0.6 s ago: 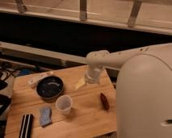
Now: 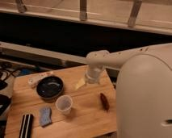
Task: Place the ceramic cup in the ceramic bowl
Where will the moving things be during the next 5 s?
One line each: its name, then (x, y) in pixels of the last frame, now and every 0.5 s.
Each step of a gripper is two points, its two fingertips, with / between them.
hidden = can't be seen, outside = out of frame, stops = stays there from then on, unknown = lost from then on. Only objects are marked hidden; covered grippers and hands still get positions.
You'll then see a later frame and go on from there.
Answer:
robot's right gripper: (78, 91)/(98, 86) (78, 91)/(98, 86) (78, 91)/(98, 86) (77, 93)/(97, 87) (73, 98)/(94, 90) (70, 102)/(91, 92) (69, 99)/(90, 89) (66, 97)/(87, 88) (62, 105)/(82, 95) (65, 107)/(80, 99) (70, 106)/(75, 103)

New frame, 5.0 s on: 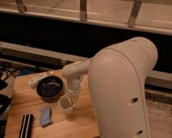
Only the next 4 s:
translucent white cup: (66, 105) (65, 98) (64, 91) (58, 87) (54, 85) (51, 85) (50, 85) (51, 86) (51, 88)
robot's right gripper: (70, 106)/(75, 103) (72, 101)/(73, 100) (71, 92)/(72, 91) (64, 86)/(65, 86) (62, 84)/(63, 83) (56, 83)/(57, 82) (52, 86)/(60, 81) (49, 88)/(63, 80) (47, 88)/(65, 79)

